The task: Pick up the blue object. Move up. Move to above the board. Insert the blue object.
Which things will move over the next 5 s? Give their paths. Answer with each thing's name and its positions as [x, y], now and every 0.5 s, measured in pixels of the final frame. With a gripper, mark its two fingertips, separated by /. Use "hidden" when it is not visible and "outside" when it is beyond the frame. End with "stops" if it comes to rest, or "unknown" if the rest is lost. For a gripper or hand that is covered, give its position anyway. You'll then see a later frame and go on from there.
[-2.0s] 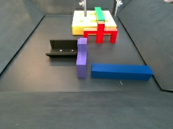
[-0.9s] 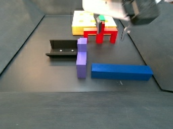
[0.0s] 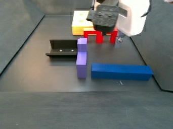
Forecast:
long blue block: [122, 72] [122, 72] [122, 72] [122, 72] [122, 72] [121, 71] [121, 69] [121, 66] [122, 61] [129, 44] [141, 4]
gripper: [104, 35]/[115, 46] [107, 43]/[116, 57] [111, 55]/[117, 71] [116, 59]/[121, 76] [116, 62]/[121, 79] [120, 67]/[122, 75] [120, 65]/[122, 72] [120, 62]/[122, 69] [120, 60]/[121, 67] [124, 46]/[126, 53] outside/[146, 4]

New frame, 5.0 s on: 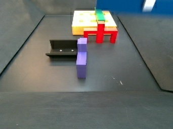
long blue block: [141, 4] hidden hidden hidden hidden hidden hidden [88, 1] [87, 4] [87, 9] [86, 14]
gripper: outside/[146, 4] outside outside outside outside outside outside outside [82, 5]/[89, 5] [82, 9]/[88, 9] [82, 13]/[88, 13]

